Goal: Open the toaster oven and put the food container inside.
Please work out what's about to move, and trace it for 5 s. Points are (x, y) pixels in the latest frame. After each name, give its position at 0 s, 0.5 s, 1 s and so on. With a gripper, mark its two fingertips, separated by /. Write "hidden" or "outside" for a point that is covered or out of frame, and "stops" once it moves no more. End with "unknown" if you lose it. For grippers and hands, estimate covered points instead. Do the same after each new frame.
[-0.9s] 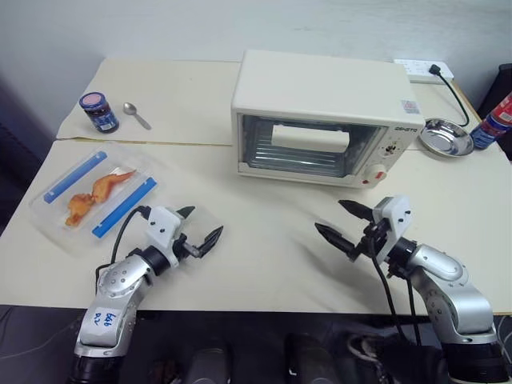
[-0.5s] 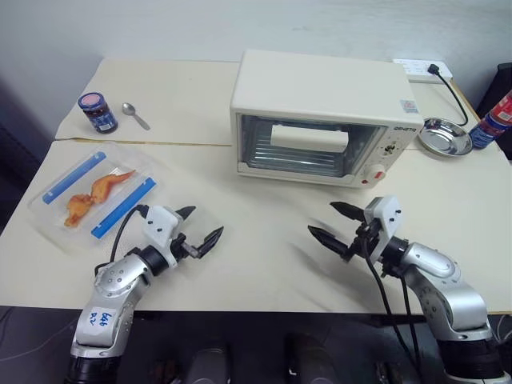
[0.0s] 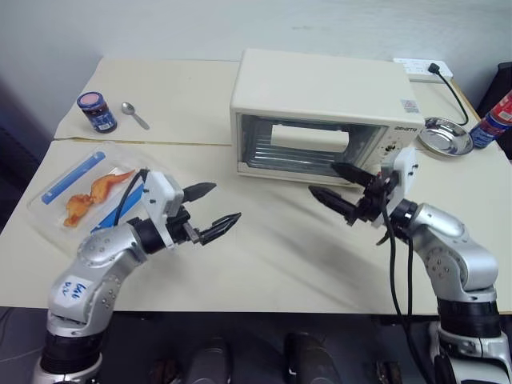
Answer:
glass toaster oven door with white handle: (305, 150) (306, 151) (303, 162) (302, 179) (300, 196) (298, 208) stops
clear food container with blue clips: (97, 194) (97, 194) (97, 194) (99, 193) (102, 192) (103, 192) (103, 192) (103, 192) (104, 192) (106, 190) (124, 182)
orange chicken drumstick: (78, 208) (78, 208) (78, 208) (81, 206) (84, 205) (85, 204) (85, 204) (85, 204) (85, 203) (88, 200) (106, 182)
orange chicken wing: (107, 184) (107, 184) (107, 184) (110, 183) (113, 182) (114, 182) (114, 182) (114, 182) (114, 181) (118, 180) (138, 184)
left gripper: (217, 185)/(242, 214) (219, 156)/(243, 194) (214, 106)/(218, 112) (236, 144)/(239, 149) (258, 182)/(260, 185) (224, 196)/(227, 199) (124, 183)/(129, 187) (52, 205)/(57, 210) (56, 205)/(59, 214) (65, 209)/(68, 213) (77, 186)/(80, 189)
right gripper: (330, 165)/(308, 187) (333, 146)/(312, 170) (330, 174)/(308, 194) (349, 184)/(329, 209) (369, 194)/(350, 224) (361, 190)/(346, 223) (332, 181)/(325, 215) (315, 179)/(313, 213) (314, 187)/(311, 221) (322, 189)/(315, 222) (342, 189)/(333, 222)

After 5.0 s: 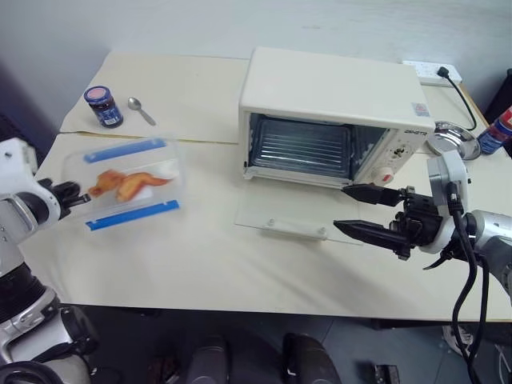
clear food container with blue clips: (124, 182) (240, 200) (274, 197) (294, 202) (294, 203) (295, 200) (300, 182) (304, 164) (305, 146) (305, 142) (304, 138)
orange chicken drumstick: (106, 182) (217, 185) (251, 182) (274, 186) (274, 186) (275, 184) (278, 173) (281, 162) (283, 143) (280, 137) (278, 131)
orange chicken wing: (138, 184) (214, 214) (241, 204) (258, 201) (258, 201) (260, 199) (269, 188) (277, 176) (282, 157) (283, 151) (283, 146)
left gripper: (77, 186)/(80, 189) (191, 174)/(194, 177) (232, 166)/(235, 169) (264, 162)/(267, 165) (243, 177)/(245, 180) (234, 204)/(236, 207) (246, 193)/(248, 196) (258, 182)/(260, 184) (259, 165)/(260, 172) (233, 169)/(232, 192) (215, 170)/(213, 214)
right gripper: (342, 189)/(333, 222) (357, 206)/(348, 238) (376, 204)/(361, 236) (385, 202)/(367, 231) (352, 224)/(344, 240) (322, 250)/(321, 253) (318, 226)/(317, 229) (314, 203)/(313, 205) (314, 184)/(313, 186) (330, 224)/(329, 226) (338, 257)/(338, 259)

